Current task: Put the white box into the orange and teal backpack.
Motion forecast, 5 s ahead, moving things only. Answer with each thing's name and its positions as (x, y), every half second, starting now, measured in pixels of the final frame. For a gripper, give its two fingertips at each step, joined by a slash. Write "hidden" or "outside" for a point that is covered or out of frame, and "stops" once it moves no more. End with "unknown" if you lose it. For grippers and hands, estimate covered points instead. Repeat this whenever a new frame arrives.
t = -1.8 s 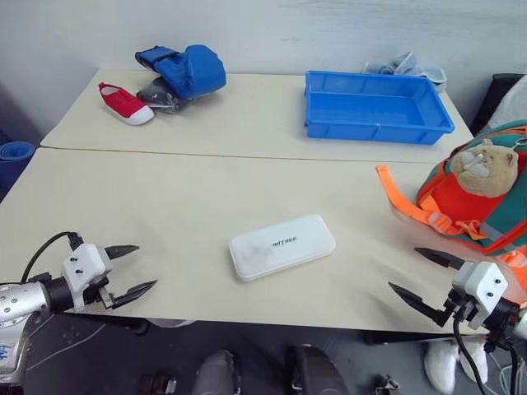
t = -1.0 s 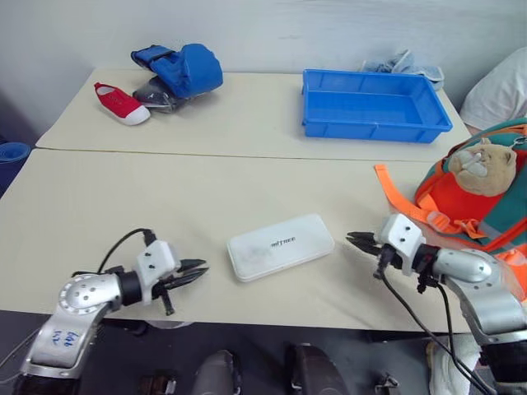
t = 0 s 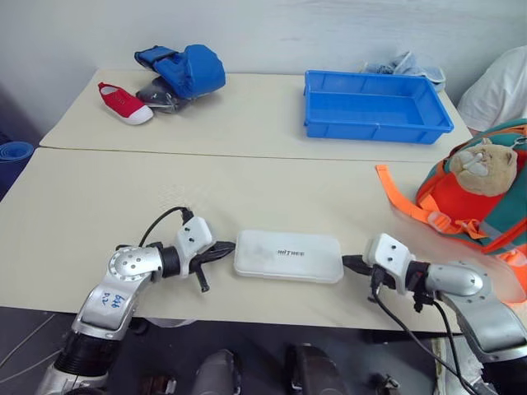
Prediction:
white box: (289, 256) (295, 258) (298, 259) (295, 260) (286, 256) (270, 218) (290, 227) (290, 223) (241, 175) (198, 131) (237, 146)
orange and teal backpack: (489, 191) (489, 191) (489, 191) (489, 191) (489, 191) (489, 191) (489, 191) (482, 190) (447, 188) (408, 196) (399, 208)
tan plush keychain: (483, 169) (483, 169) (483, 169) (483, 169) (483, 169) (483, 169) (483, 169) (469, 168) (397, 166) (335, 180) (349, 207)
left gripper: (236, 244)/(236, 247) (230, 245)/(227, 248) (241, 248)/(234, 252) (265, 253)/(258, 259) (269, 250)/(263, 258) (252, 220)/(249, 227) (264, 232)/(259, 233) (262, 230)/(256, 229) (220, 187)/(217, 189) (183, 149)/(181, 153) (212, 167)/(207, 169)
right gripper: (340, 257)/(340, 260) (352, 264)/(352, 267) (354, 263)/(354, 265) (345, 256)/(345, 259) (346, 263)/(346, 266) (380, 281)/(379, 283) (460, 263)/(461, 267) (480, 221)/(473, 228) (402, 213)/(394, 222) (346, 223)/(338, 233) (382, 239)/(375, 247)

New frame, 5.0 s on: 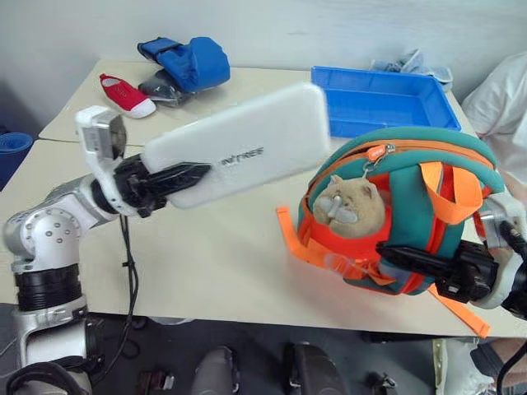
white box: (237, 146) (303, 152) (293, 144) (279, 91) (300, 146) hidden hidden hidden hidden hidden hidden
orange and teal backpack: (399, 208) (403, 210) (403, 212) (403, 213) (403, 215) (399, 211) (395, 208) (395, 206) (395, 206) (394, 205) (387, 205)
tan plush keychain: (349, 207) (356, 205) (353, 207) (350, 207) (352, 213) (342, 212) (333, 212) (331, 208) (339, 208) (334, 184) (300, 145)
left gripper: (212, 167)/(207, 169) (274, 170)/(268, 169) (266, 160)/(261, 160) (250, 118)/(245, 121) (269, 160)/(264, 159) (310, 164)/(306, 168) (351, 167)/(347, 177) (319, 181)/(320, 165) (310, 216)/(318, 174) (318, 195)/(323, 167) (274, 158)/(276, 140)
right gripper: (382, 239)/(375, 247) (377, 247)/(370, 255) (378, 249)/(371, 257) (379, 249)/(371, 258) (380, 249)/(373, 258) (373, 246)/(366, 254) (367, 242)/(360, 250) (364, 237)/(357, 245) (364, 236)/(358, 243) (364, 236)/(357, 244) (371, 241)/(361, 253)

